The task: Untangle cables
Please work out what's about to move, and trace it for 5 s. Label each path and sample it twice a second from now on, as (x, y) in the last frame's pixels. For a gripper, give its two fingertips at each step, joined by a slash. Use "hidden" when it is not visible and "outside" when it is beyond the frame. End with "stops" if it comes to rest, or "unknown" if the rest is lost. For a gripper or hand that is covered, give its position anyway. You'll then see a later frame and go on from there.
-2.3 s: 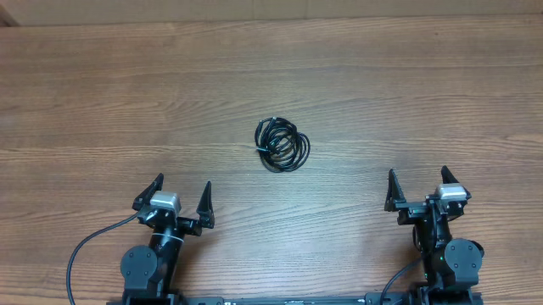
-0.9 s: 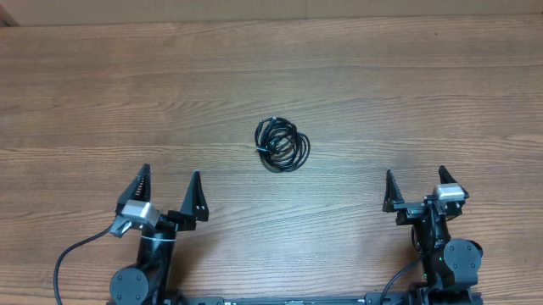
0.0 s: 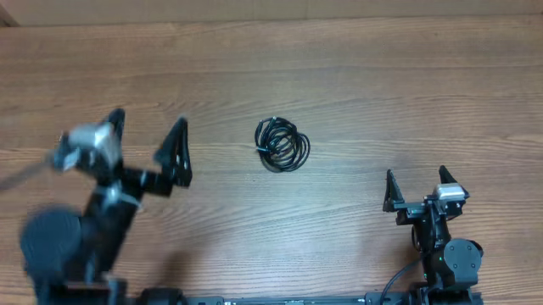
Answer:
tangled black cables: (282, 145) (282, 145) (282, 145) (283, 145) (287, 145) (291, 146) (299, 135) (311, 135) (325, 144) (335, 151) (334, 154)
robot's left gripper: (126, 110)/(183, 117) (191, 107)/(231, 105) (243, 139)/(283, 143) (261, 131)/(295, 139) (281, 139)/(289, 143) (296, 127)/(296, 127) (310, 87)/(310, 87) (320, 91)/(320, 91) (338, 101)/(338, 101) (347, 118)/(347, 118) (357, 118)/(357, 118)
robot's right gripper: (391, 171)/(438, 168) (391, 171)/(438, 168) (391, 171)/(438, 168) (391, 171)/(438, 168) (391, 171)/(438, 168) (391, 171)/(438, 168) (405, 168)/(455, 169) (358, 206)/(393, 169) (376, 168)/(412, 148) (349, 145)/(367, 142) (333, 145)/(345, 150)

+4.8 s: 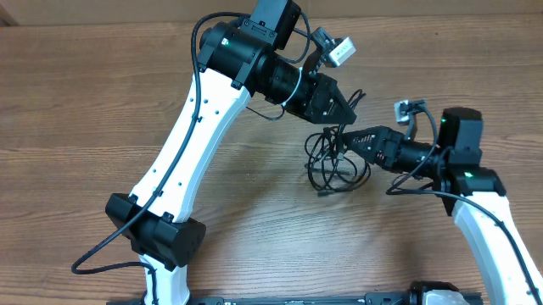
tangled black cables: (337, 154) (331, 152) (336, 140) (301, 151) (319, 152) (309, 151) (299, 150) (305, 139) (336, 151) (350, 167) (340, 159)
robot's left gripper: (354, 118)/(354, 118) (354, 114)/(354, 114) (322, 79)/(322, 79) (312, 95)/(312, 95) (330, 87)/(330, 87) (291, 102)/(291, 102) (220, 99)/(220, 99) (177, 106)/(177, 106) (178, 117)/(201, 106) (240, 110)/(278, 105) (248, 109)/(287, 98)
robot's right gripper: (343, 139)/(358, 145) (335, 155)/(335, 155) (354, 158)/(354, 158) (323, 146)/(340, 149) (322, 155)/(346, 162) (362, 166)/(362, 166) (412, 163)/(412, 163) (414, 106)/(414, 106) (424, 106)/(424, 106) (386, 109)/(386, 109) (390, 83)/(390, 83)

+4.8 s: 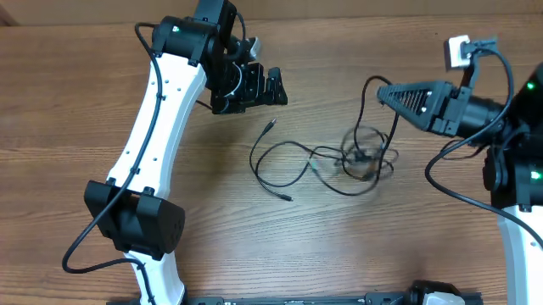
tangled black cables: (341, 156) (338, 163) (333, 186) (316, 188) (318, 193) (319, 197) (321, 199) (322, 199) (322, 199) (322, 199) (297, 175)
robot's left gripper: (247, 109)/(286, 101) (256, 110)/(295, 103) (259, 118)/(302, 115) (243, 119)/(286, 115) (238, 123)/(282, 120) (231, 129)/(273, 124) (202, 131)/(243, 119) (209, 131)/(244, 120) (219, 131)/(258, 121) (220, 128)/(259, 116) (226, 133)/(259, 124)
robot's right gripper: (380, 92)/(380, 92) (408, 98)/(408, 98) (397, 53)/(397, 53) (391, 41)/(383, 52) (374, 84)/(382, 106) (316, 169)/(353, 171) (312, 189)/(331, 188) (313, 189)/(313, 189) (313, 161)/(331, 162) (295, 208)/(309, 205) (283, 156)/(283, 156)

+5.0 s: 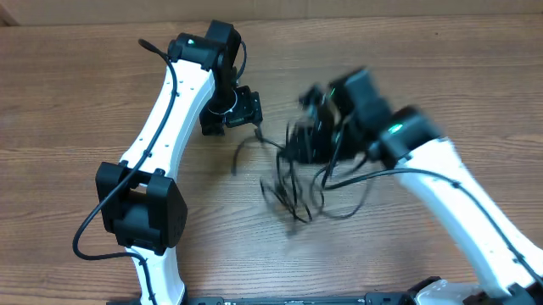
tangled black cables: (297, 175) (278, 165) (280, 163) (276, 163) (272, 162) (271, 162) (271, 162) (276, 163) (279, 164) (275, 131) (267, 117)
robot's left gripper: (226, 133)/(259, 124) (225, 140)/(263, 131) (216, 142)/(251, 132) (211, 122)/(248, 116) (212, 127)/(249, 127) (212, 135)/(252, 134) (224, 156)/(259, 158) (238, 172)/(267, 176) (248, 164)/(252, 165) (255, 88)/(255, 88) outside
robot's right gripper: (283, 156)/(283, 156) (300, 115)/(343, 119) (322, 112)/(365, 120) (371, 98)/(412, 115) stops

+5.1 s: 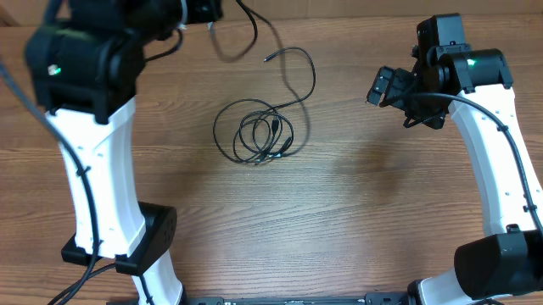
tangled black cables: (265, 116) (262, 121) (262, 125) (263, 129) (264, 132) stops
robot's left gripper: outside (199, 42)/(199, 42) (216, 93)/(216, 93) (205, 115)/(219, 112) (176, 95)/(219, 78) (173, 99)/(217, 82) (186, 97)/(231, 86) (221, 114)/(261, 108) (240, 122)/(275, 113) (240, 129)/(273, 119) (242, 129)/(271, 120)
robot's right gripper: (372, 97)/(414, 114) (372, 97)/(414, 114) (372, 97)/(414, 114) (372, 97)/(414, 114) (372, 97)/(414, 114) (371, 95)/(412, 112) (402, 91)/(441, 110) (443, 95)/(480, 122) stops

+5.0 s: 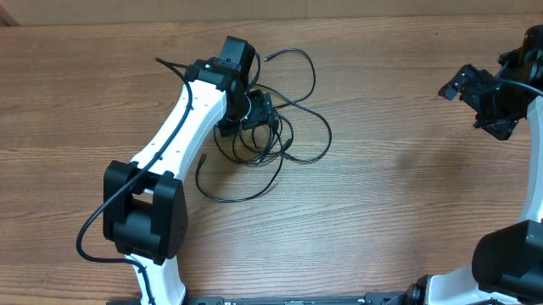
robot's left gripper: (242, 129)/(271, 120) (245, 132)/(274, 125) (243, 132)/(274, 124) (243, 132)/(275, 124) (242, 133)/(275, 125) (239, 134)/(278, 124) (239, 134)/(278, 124) (246, 125)/(278, 113) (249, 128)/(277, 111) (264, 130)/(272, 125) (277, 84)/(277, 84)

